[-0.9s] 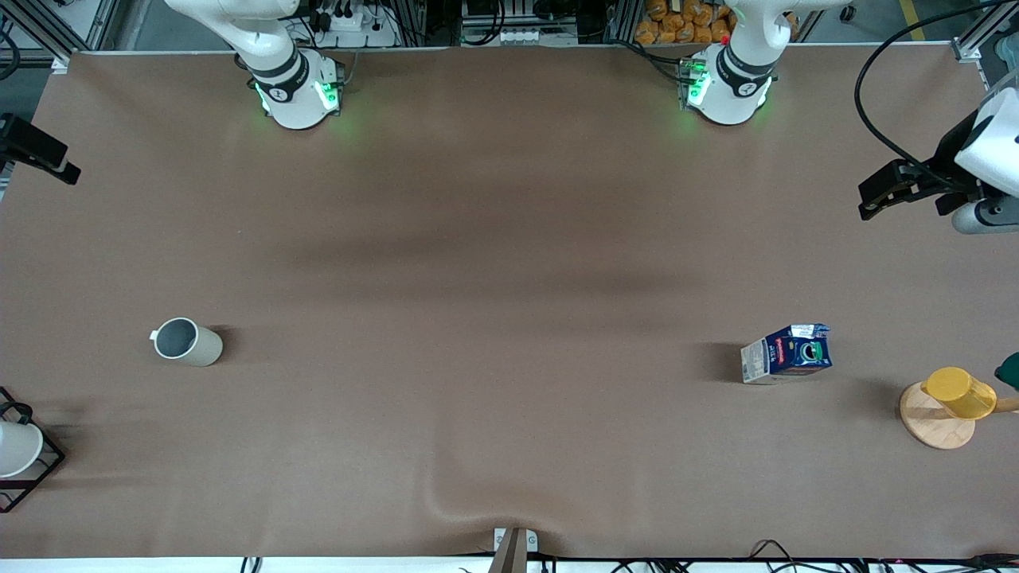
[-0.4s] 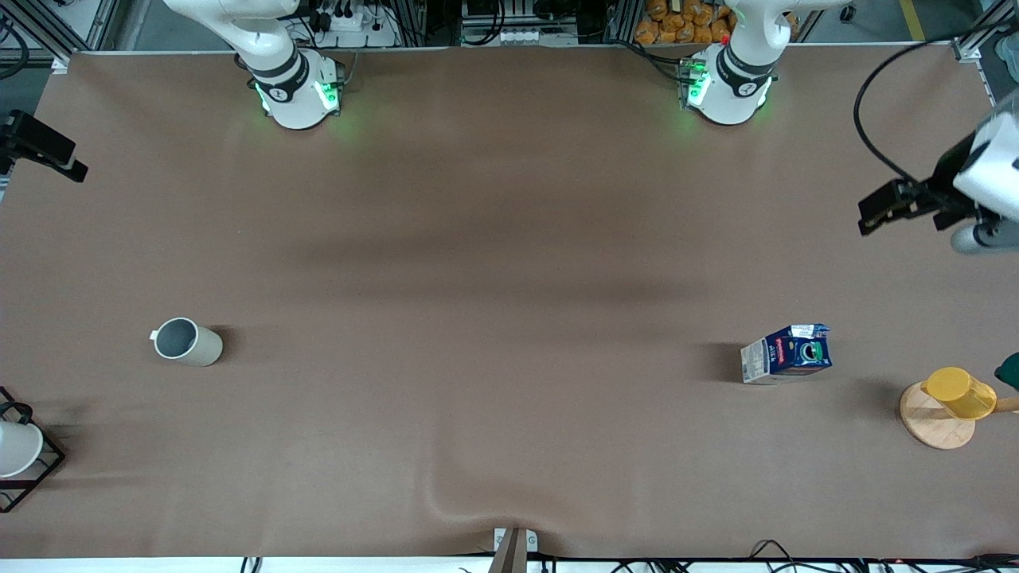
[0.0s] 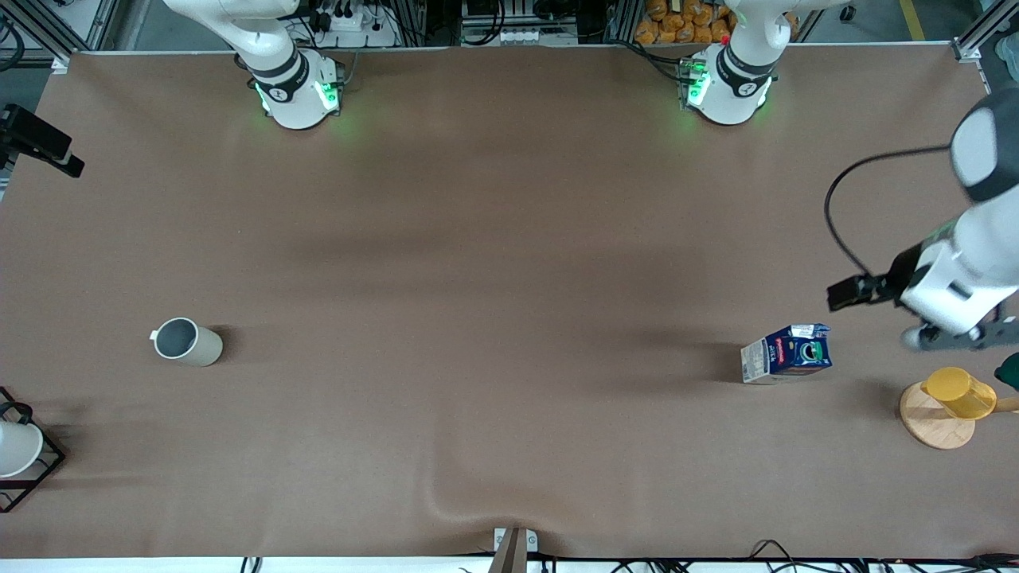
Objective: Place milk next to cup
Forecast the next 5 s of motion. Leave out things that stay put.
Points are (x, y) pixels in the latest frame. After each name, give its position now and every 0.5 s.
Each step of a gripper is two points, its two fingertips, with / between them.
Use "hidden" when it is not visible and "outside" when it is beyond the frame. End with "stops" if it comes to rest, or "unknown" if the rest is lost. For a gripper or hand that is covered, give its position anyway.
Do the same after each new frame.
grey cup: (186, 342) (186, 342) (186, 342) (186, 342) (186, 342) (191, 341) (215, 345) (348, 356) (486, 348) hidden hidden
blue and white milk carton: (787, 353) (787, 353) (787, 353) (787, 353) (787, 353) (787, 353) (784, 353) (790, 347) (791, 339) (787, 328) (783, 324)
robot's left gripper: (831, 307)/(890, 302) (801, 339)/(854, 335) (788, 353)/(840, 349) (781, 353)/(831, 350) (779, 348)/(826, 347) (788, 348)/(818, 348) (786, 346)/(811, 347) (796, 340)/(821, 341) (798, 333)/(823, 333) (794, 324)/(819, 324) (793, 319)/(817, 319)
robot's right gripper: (8, 163)/(79, 171) (68, 242)/(131, 248) (127, 324)/(180, 325) (168, 327)/(204, 329) (188, 333)/(215, 335) (200, 337)/(205, 338) (215, 340)/(218, 340) (353, 346)/(355, 346) (500, 339)/(502, 339) (484, 329)/(486, 329) (479, 332)/(490, 332)

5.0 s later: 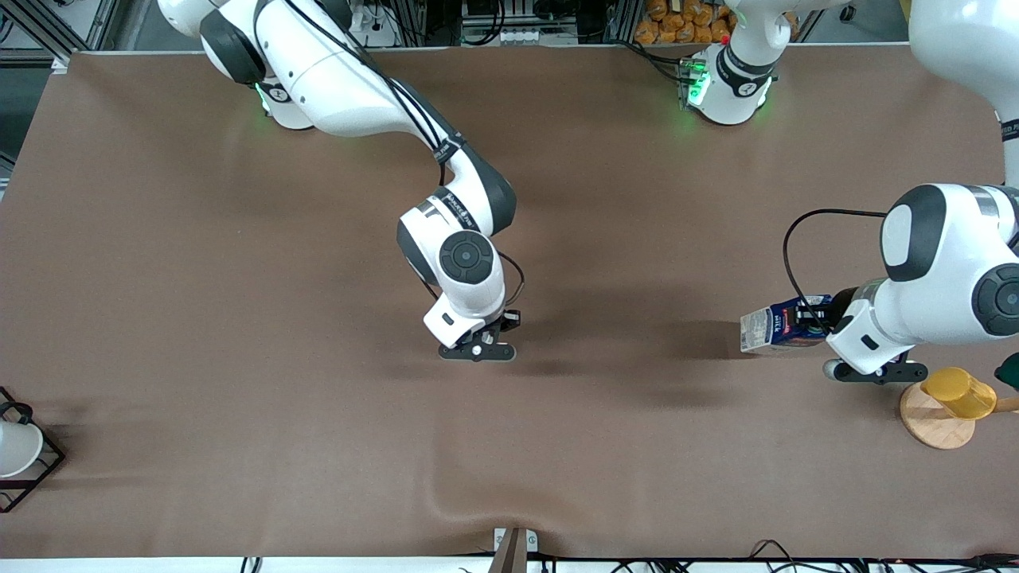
blue and white milk carton: (787, 325) (744, 322) hidden hidden (520, 263) (499, 273) (485, 279) stops
robot's left gripper: (793, 319)/(818, 319) (748, 316)/(773, 316) (636, 279)/(660, 279) (540, 236)/(563, 239) (500, 240)/(522, 242) (484, 251)/(506, 254) (476, 258)/(498, 261) (476, 263)/(498, 265) (461, 262)/(507, 265) (460, 240)/(513, 243) (629, 264)/(689, 249)
robot's right gripper: (481, 332)/(489, 332) (440, 324)/(484, 326) (278, 333)/(332, 342) (132, 253)/(193, 254) (22, 201)/(91, 202) outside/(55, 196) outside/(39, 195) outside/(55, 196) (3, 203)/(71, 197) (9, 201)/(77, 194) (12, 201)/(79, 194)

